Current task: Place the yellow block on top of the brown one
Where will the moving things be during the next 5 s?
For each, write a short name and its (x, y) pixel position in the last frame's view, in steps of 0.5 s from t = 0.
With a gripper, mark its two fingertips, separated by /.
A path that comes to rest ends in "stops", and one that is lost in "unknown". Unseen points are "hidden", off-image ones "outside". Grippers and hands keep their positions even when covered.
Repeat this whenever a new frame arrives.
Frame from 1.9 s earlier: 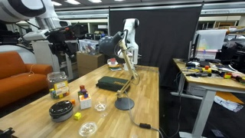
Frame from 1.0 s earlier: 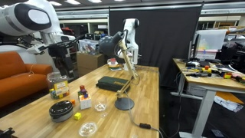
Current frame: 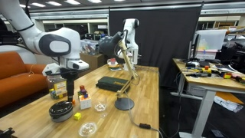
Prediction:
gripper: (71, 101)/(70, 94) (71, 101)/(71, 93) (68, 111)/(71, 102) (70, 116)/(74, 107) (69, 116)/(75, 106) (73, 118)/(79, 108) (76, 117)/(83, 108) (68, 123)/(78, 113) (68, 121)/(77, 111) (70, 120)/(78, 111) (77, 119)/(80, 115)

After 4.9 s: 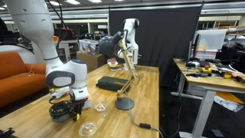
yellow block: (76, 117) (80, 114) (81, 108) (79, 98) (70, 89) (70, 89) (69, 82) (70, 81) (73, 81) (76, 81) (81, 82)
gripper: (75, 120)/(79, 114) (79, 117)/(81, 114) (84, 111)/(85, 108) (80, 101)/(80, 98) (70, 91)/(70, 90) (70, 92)/(70, 90) (73, 82)/(72, 81) (74, 82)/(72, 81) (74, 82)/(72, 81) (79, 81)/(77, 81) (84, 82)/(82, 82)

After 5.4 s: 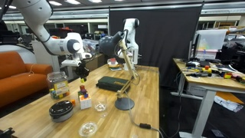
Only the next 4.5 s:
gripper: (86, 81)/(83, 81) (85, 81)/(83, 81) (85, 82)/(82, 82) (83, 84)/(81, 83) (83, 85)/(81, 85) (84, 84)/(82, 84) (84, 84)/(82, 84) (85, 85)/(83, 84) (86, 85)/(80, 84) (85, 81)/(79, 79)

